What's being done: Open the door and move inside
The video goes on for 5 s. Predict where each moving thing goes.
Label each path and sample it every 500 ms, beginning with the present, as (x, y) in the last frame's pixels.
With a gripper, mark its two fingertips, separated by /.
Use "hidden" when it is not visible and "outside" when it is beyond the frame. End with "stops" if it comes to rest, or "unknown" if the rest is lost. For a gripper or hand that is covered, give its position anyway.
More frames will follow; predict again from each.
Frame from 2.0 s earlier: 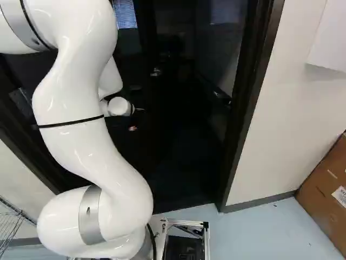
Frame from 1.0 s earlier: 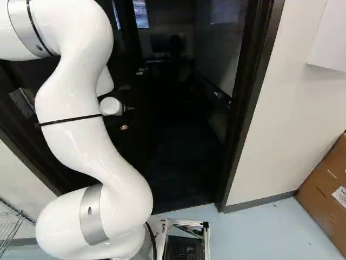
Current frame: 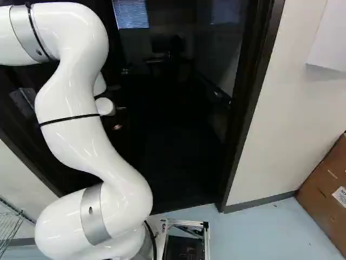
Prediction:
dark brown door: (82, 86) (79, 85) (76, 85) (72, 86) (70, 86) (68, 87) (66, 87) (65, 88) stops
black robot gripper: (113, 95)/(125, 95) (110, 95)/(122, 95) (106, 96)/(118, 96) (106, 96)/(117, 96) (109, 96)/(121, 96) (114, 96)/(126, 96) (117, 96)/(130, 96) (121, 96)/(134, 96) (127, 97)/(141, 97) (135, 101)/(151, 101) (143, 106)/(161, 106)

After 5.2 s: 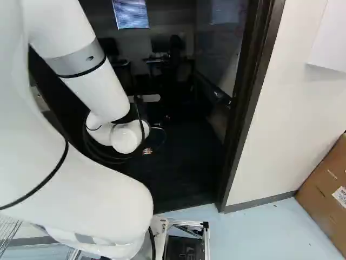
dark brown door: (63, 90) (62, 91) (61, 92) (58, 96) (54, 102) (49, 110) (49, 118) (49, 126) (46, 135) (42, 144) (36, 155)

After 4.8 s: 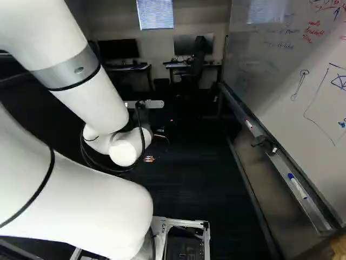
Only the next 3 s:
dark brown door: (38, 151) (33, 161) (30, 170) (27, 180) (25, 190) (23, 208) (22, 227)

